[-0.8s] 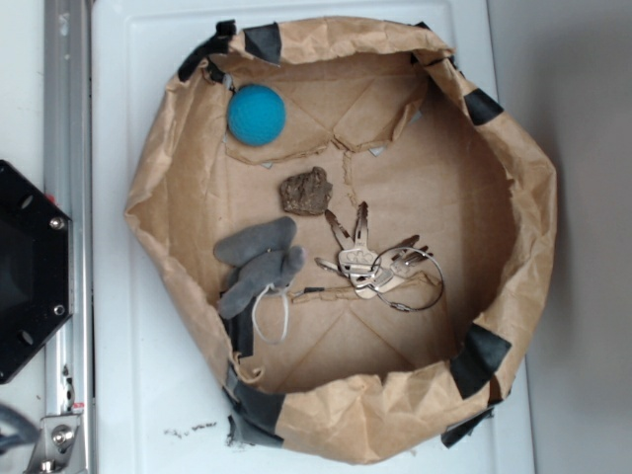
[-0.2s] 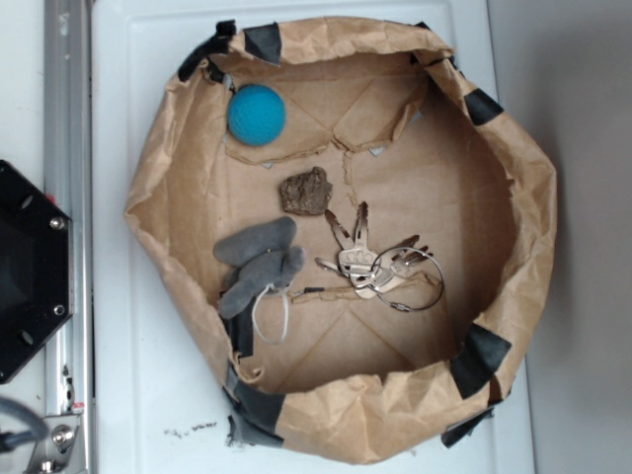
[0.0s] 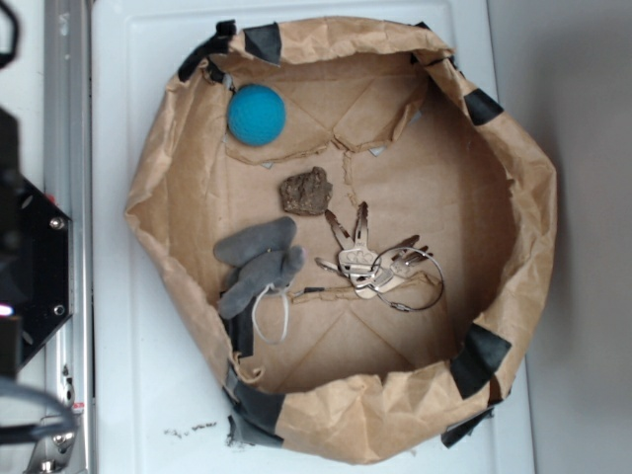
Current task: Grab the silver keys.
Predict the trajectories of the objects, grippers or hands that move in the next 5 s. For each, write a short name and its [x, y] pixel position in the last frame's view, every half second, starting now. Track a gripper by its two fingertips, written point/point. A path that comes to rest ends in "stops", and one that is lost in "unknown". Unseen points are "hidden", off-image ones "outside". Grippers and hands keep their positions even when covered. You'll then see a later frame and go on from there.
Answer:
robot's right gripper: [5, 183]/outside [161, 208]/[142, 349] [332, 221]/[303, 343] [355, 207]/[325, 320] [368, 208]/[336, 314] [410, 178]/[386, 270] [383, 183]/[353, 270] [388, 195]/[359, 279] [406, 203]/[376, 285] [419, 200]/[392, 282] [420, 213]/[394, 293]

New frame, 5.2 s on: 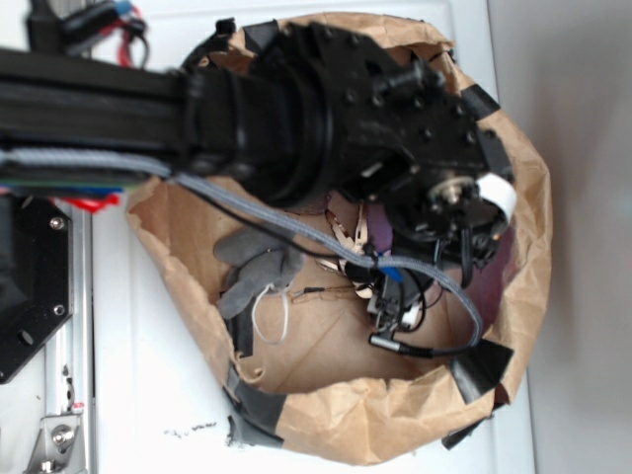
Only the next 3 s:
silver keys on a ring: [375, 263] [375, 263] [375, 263] [373, 253] hidden [375, 211] hidden
robot's right gripper: [421, 226]/[395, 306] [424, 250]/[405, 308] [421, 266]/[412, 291] [407, 258]/[399, 280] [380, 214]/[375, 241] [373, 186]/[372, 217] [354, 243]/[354, 272]

